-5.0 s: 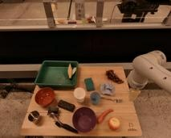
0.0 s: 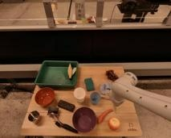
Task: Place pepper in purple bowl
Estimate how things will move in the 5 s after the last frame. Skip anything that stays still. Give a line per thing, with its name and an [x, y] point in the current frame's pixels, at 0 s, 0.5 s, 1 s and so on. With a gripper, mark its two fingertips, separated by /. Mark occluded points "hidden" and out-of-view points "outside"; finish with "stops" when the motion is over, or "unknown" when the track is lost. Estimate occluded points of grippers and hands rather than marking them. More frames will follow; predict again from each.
robot gripper: [116, 113]/[110, 102] [115, 114]/[109, 103] [114, 115]/[107, 105] [113, 116]/[107, 106] [113, 116]/[107, 107] [112, 115]/[107, 108] [112, 115]/[107, 109] [111, 114]/[108, 109] [111, 114]/[108, 110] stops

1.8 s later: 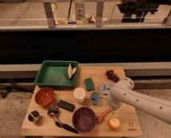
red chili pepper: [104, 115] [104, 115] [104, 115] [104, 116] [104, 116] [104, 116] [104, 116] [102, 116] [99, 116] [96, 116] [93, 116]
robot gripper: [113, 116]/[107, 107] [112, 115]/[107, 108] [112, 115]/[107, 109] [111, 114]/[108, 109] [111, 114]/[108, 110] [111, 114]/[108, 110] [110, 113]/[108, 110] [108, 113]/[106, 110] [105, 113]/[103, 110] [102, 112]/[99, 110] [99, 112]/[96, 109]

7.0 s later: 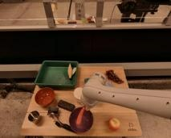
red chili pepper: [81, 116] [80, 116] [80, 116] [80, 116] [80, 117] [80, 117] [80, 118] [82, 119] stops
robot gripper: [87, 110]/[83, 108] [86, 110]/[83, 108] [86, 110]/[82, 108] [85, 110]/[82, 108] [85, 111]/[81, 108] [85, 111]/[81, 108] [86, 112]/[81, 108] [90, 113]/[80, 106] [92, 114]/[79, 104] stops

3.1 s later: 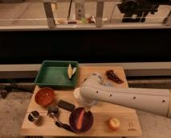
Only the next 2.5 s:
robot gripper: [87, 112]/[81, 107] [90, 113]/[80, 105] [92, 114]/[79, 104] stops

